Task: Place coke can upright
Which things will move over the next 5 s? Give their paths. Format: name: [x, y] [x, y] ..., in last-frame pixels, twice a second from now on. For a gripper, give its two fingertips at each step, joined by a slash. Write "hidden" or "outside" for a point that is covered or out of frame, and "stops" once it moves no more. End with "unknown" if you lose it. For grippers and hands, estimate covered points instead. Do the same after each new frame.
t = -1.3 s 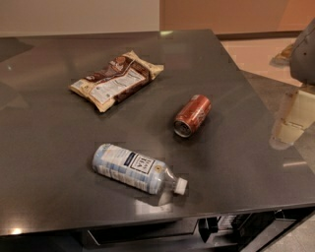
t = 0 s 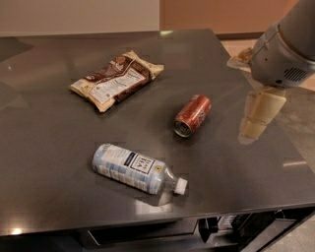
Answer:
red coke can: [192, 116] [192, 116] [192, 116] [192, 116] [192, 116] [192, 115] [192, 115] [193, 113] [194, 104] [195, 100] [196, 100]
robot gripper: [228, 64]/[244, 142] [199, 73]/[228, 144] [170, 83]/[212, 145] [160, 94]/[212, 145] [158, 100]/[215, 143] [165, 106]/[209, 138] [171, 111]/[203, 134] [176, 113]/[199, 129] [176, 101]/[196, 121] [178, 91]/[193, 113] [183, 87]/[191, 111]

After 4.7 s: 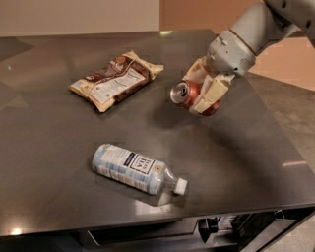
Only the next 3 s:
red coke can: [195, 98] [196, 101] [196, 104] [197, 109] [196, 113] [195, 115] [192, 115]
robot gripper: [179, 87]/[192, 111] [184, 87]/[191, 111] [189, 89]/[190, 114] [192, 93]/[191, 117] [193, 96]/[191, 120] [193, 98]/[189, 121] [190, 98]/[186, 121]

